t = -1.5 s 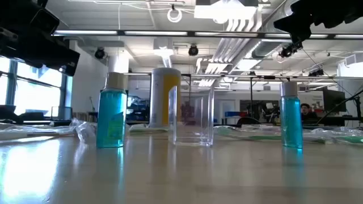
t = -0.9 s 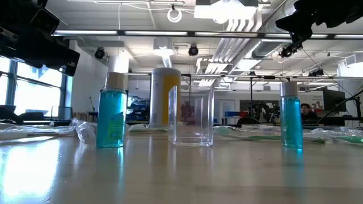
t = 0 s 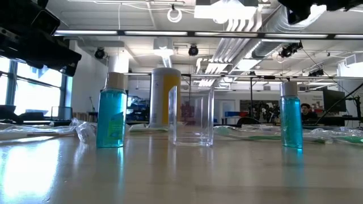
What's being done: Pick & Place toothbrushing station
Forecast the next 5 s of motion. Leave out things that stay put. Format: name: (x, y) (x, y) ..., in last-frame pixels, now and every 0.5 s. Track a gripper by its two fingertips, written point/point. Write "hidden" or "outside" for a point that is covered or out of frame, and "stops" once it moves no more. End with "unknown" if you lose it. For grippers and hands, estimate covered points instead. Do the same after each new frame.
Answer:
blue mouthwash bottle: (291, 115) (291, 115) (291, 115) (291, 115) (288, 115) (286, 115) (281, 100) (239, 41) (206, 45) (192, 81) (193, 98)
robot's right gripper: outside (295, 27)/(282, 41) (299, 61)/(284, 70) (286, 83)/(275, 87) (285, 98)/(274, 102) (282, 100)/(278, 101) (278, 82)/(273, 84) (239, 24)/(235, 28) (209, 31)/(206, 35) (191, 70)/(189, 72) (191, 86)/(189, 88)

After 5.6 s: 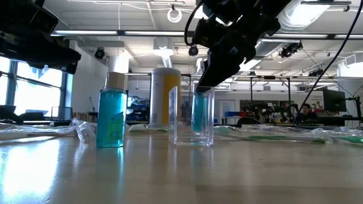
blue mouthwash bottle: (199, 108) (192, 111) (193, 112) (195, 112) (194, 112) stops
wrapped green toothbrush: (270, 137) (270, 137) (270, 137) (270, 137) (270, 137) (270, 137) (270, 137) (271, 137) (272, 137) (273, 137) (260, 119)
robot's right gripper: (196, 94)/(195, 95) (194, 103)/(192, 104) (195, 101)/(193, 103) (194, 97)/(194, 100) (194, 92)/(193, 95) (212, 59)/(209, 65) (261, 97)/(258, 100) (249, 119)/(246, 119) (247, 143)/(245, 139) (250, 143)/(250, 143) (253, 105)/(253, 105)

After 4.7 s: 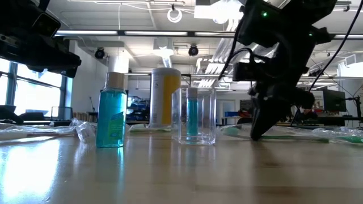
wrapped green toothbrush: (274, 137) (248, 103) (223, 69) (200, 47) (190, 69) (187, 78) (187, 90) (185, 96) (182, 99) stops
robot's right gripper: (254, 136)/(254, 136) (233, 60)/(233, 60) (209, 15)/(209, 15) (196, 22)/(196, 22) (184, 46)/(184, 46) (182, 58)/(182, 58) (182, 72)/(182, 72) (183, 83)/(183, 83) (184, 88)/(184, 89) (184, 72)/(187, 79) (202, 44)/(200, 55)

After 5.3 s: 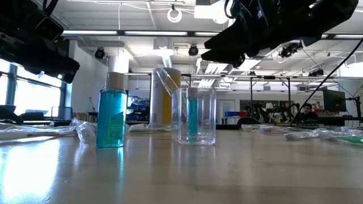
wrapped purple toothbrush: (34, 134) (34, 134) (34, 134) (34, 134) (34, 134) (34, 134) (34, 134) (33, 134) (39, 116) (81, 61) (130, 17)
crumpled clear plastic wrapper: (86, 132) (86, 132) (86, 132) (86, 132) (86, 132) (86, 132) (86, 132) (83, 136) (81, 139) stops
robot's left gripper: (76, 67)/(76, 67) (75, 68)/(75, 67) (83, 71)/(70, 63) (75, 89)/(65, 77) (78, 92)/(74, 82) (48, 133)/(54, 132) (34, 145)/(40, 149) (33, 147)/(33, 148) (45, 124)/(45, 124) (103, 42)/(103, 42) outside
robot's right gripper: (204, 45)/(202, 56) (205, 46)/(202, 58) (206, 49)/(203, 60) (206, 51)/(204, 62) (207, 53)/(204, 63) (207, 53)/(205, 64) (208, 55)/(205, 65) (208, 56)/(206, 66) (208, 56)/(206, 66) (207, 53)/(205, 64) outside/(201, 6)

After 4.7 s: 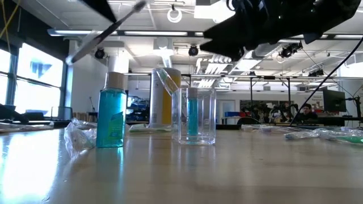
wrapped purple toothbrush: (107, 32) (146, 7) (194, 9) (195, 6) (198, 8) (200, 11) (203, 15) (207, 25) (211, 36) (210, 47) (207, 57)
robot's left gripper: (118, 20)/(118, 20) outside outside outside outside outside (179, 9)/(182, 8) (134, 12)/(137, 14) (105, 14)/(105, 16) outside (86, 25)/(87, 25)
robot's right gripper: (203, 33)/(200, 45) outside outside outside outside outside outside outside (212, 13)/(212, 14) (209, 22)/(209, 23) (206, 29)/(206, 30)

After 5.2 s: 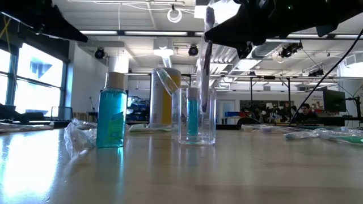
wrapped purple toothbrush: (206, 61) (207, 72) (204, 82) (204, 84) (205, 83) (190, 91) (186, 93) stops
robot's left gripper: (90, 38)/(90, 38) (95, 24)/(93, 22) (95, 25)/(92, 23) (93, 29)/(90, 27) (93, 29)/(90, 27) (93, 29)/(90, 27) (91, 34)/(88, 33) (89, 39)/(86, 37) (88, 39)/(85, 38) (87, 42)/(83, 40) (86, 48)/(82, 47)
robot's right gripper: (205, 38)/(205, 38) (205, 52)/(205, 52) (200, 65)/(200, 66) (200, 64)/(200, 65) (202, 65)/(202, 67) (202, 60)/(201, 70) (213, 45)/(211, 56) (298, 44)/(293, 66) (335, 110)/(347, 116) (334, 130)/(347, 131) (340, 151)/(350, 149)

